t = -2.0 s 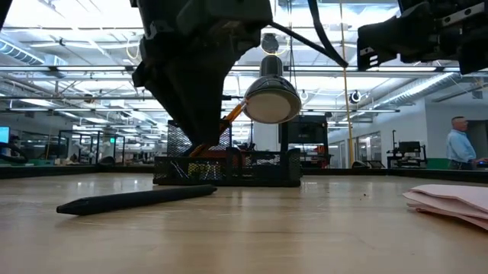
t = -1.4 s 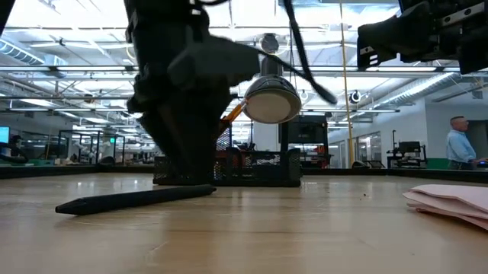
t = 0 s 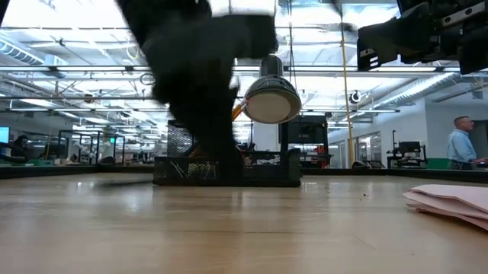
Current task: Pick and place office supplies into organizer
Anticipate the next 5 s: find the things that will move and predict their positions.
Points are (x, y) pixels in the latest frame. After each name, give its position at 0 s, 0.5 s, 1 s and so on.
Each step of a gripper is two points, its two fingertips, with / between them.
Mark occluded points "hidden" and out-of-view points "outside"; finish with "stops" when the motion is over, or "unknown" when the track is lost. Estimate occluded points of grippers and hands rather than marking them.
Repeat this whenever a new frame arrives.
black pen: (177, 179) (207, 29) (207, 49) (206, 102) (205, 131) (202, 135) (199, 139) stops
robot's left gripper: (242, 171)/(243, 171) outside (218, 31)/(218, 30) (221, 81)/(221, 81) (221, 116)/(221, 115) (222, 119)/(222, 118) (221, 112)/(222, 108) (200, 86)/(201, 78) (169, 81)/(166, 67) (176, 106)/(165, 100) (218, 88)/(216, 81)
robot's right gripper: (358, 37)/(358, 37) (358, 37)/(358, 37) (347, 43)/(347, 43) (344, 28)/(344, 28) (344, 26)/(344, 26) (344, 27)/(344, 27) (344, 26)/(344, 27) (344, 29)/(344, 29) (351, 25)/(350, 26) (363, 35)/(362, 35) (384, 45)/(383, 45)

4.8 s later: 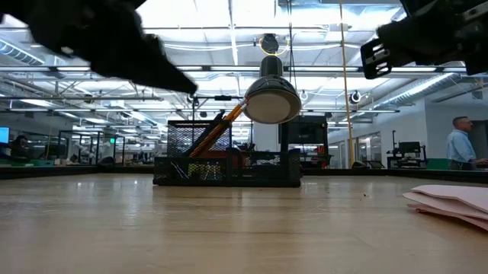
robot's left gripper: (198, 88)/(192, 83) (225, 94)/(222, 86) (232, 80)/(226, 75) (190, 77)/(188, 72) (59, 56)/(51, 38) outside outside outside outside outside outside
robot's right gripper: (377, 36)/(376, 37) (375, 68)/(374, 68) (373, 70)/(373, 70) (373, 71)/(373, 71) (371, 64)/(371, 64) (362, 67)/(362, 67) (358, 65)/(358, 65) (358, 60)/(357, 61) stops

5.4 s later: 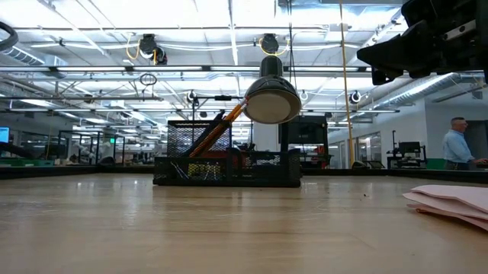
red-handled scissors: hidden hidden hidden hidden hidden hidden (190, 2) (202, 39) (213, 81) (211, 102) (208, 113)
robot's left gripper: outside outside outside outside outside (72, 73)/(71, 72) outside outside (226, 53)/(226, 52) (228, 74)/(228, 73) (227, 89)/(227, 88)
robot's right gripper: (357, 58)/(357, 58) (357, 58)/(357, 58) (357, 58)/(357, 58) (357, 58)/(357, 58) (357, 58)/(357, 58) (357, 58)/(357, 58) (357, 55)/(356, 56) (357, 52)/(356, 53) (356, 37)/(356, 37) stops

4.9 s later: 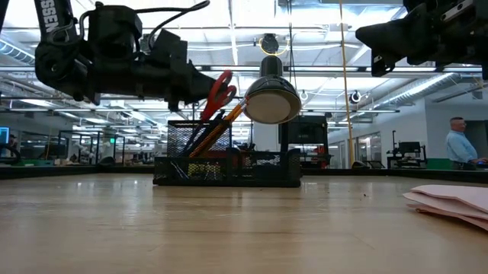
red-handled scissors: (208, 111) (206, 119) stops
robot's left gripper: (227, 86)/(227, 85) (225, 96)/(226, 95) (226, 98)/(228, 96) (225, 87)/(228, 84) (211, 57)/(213, 52) outside outside outside (338, 50)/(338, 49) (344, 87)/(344, 87) (358, 72)/(358, 70)
robot's right gripper: (356, 38)/(356, 38) (356, 37)/(356, 38) (356, 37)/(356, 37) (356, 37)/(356, 37) (357, 41)/(356, 42) (358, 62)/(358, 62) (394, 84)/(393, 85) (418, 46)/(417, 47) (442, 69)/(440, 70) outside outside

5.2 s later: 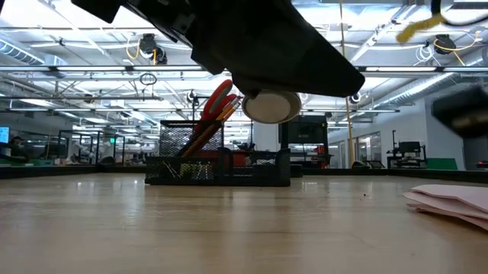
thick pink sticky note pad: (467, 201) (447, 202) (384, 197) (335, 190) (335, 190) (335, 189) (334, 186) (332, 184) (319, 169) (298, 147) (277, 125)
thin pink sticky note pad: (468, 213) (448, 217) (385, 212) (336, 200) (336, 200) (336, 200) (336, 199) (336, 198) (334, 197) (331, 195) (328, 193)
robot's left gripper: (356, 77)/(357, 75) (353, 84)/(355, 81) (288, 158)/(287, 159) (288, 139)/(285, 144) (294, 154)/(270, 199) (307, 193)/(280, 237) (308, 207)/(280, 248) (307, 206)/(290, 238) (300, 222)/(299, 224) (311, 138)/(310, 139) (287, 100)/(287, 101)
robot's right gripper: outside outside (442, 253)/(440, 253) (373, 166)/(372, 166) (349, 150)/(349, 150) (363, 197)/(363, 197) (365, 203)/(365, 204) (364, 200)/(364, 200) (363, 203)/(363, 203) (368, 189)/(368, 189) (372, 194)/(371, 194)

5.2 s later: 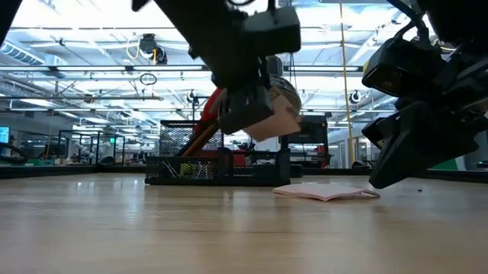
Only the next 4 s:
thick pink sticky note pad: (268, 116) (251, 139) (244, 142) (246, 156) (250, 167) stops
robot's left gripper: (273, 110)/(273, 110) (257, 133)/(257, 133) (250, 138)/(250, 138) (252, 146)/(254, 153) (254, 146)/(257, 159) (278, 119)/(280, 128) (290, 131)/(289, 135) (285, 147)/(285, 147) (285, 147)/(285, 148)
robot's right gripper: (371, 193)/(371, 193) (371, 193)/(371, 193) (371, 193)/(371, 193) (370, 191)/(370, 192) (370, 191)/(370, 192) (377, 192)/(377, 192) (386, 197)/(385, 197) (385, 150)/(384, 149) (408, 150)/(396, 144)

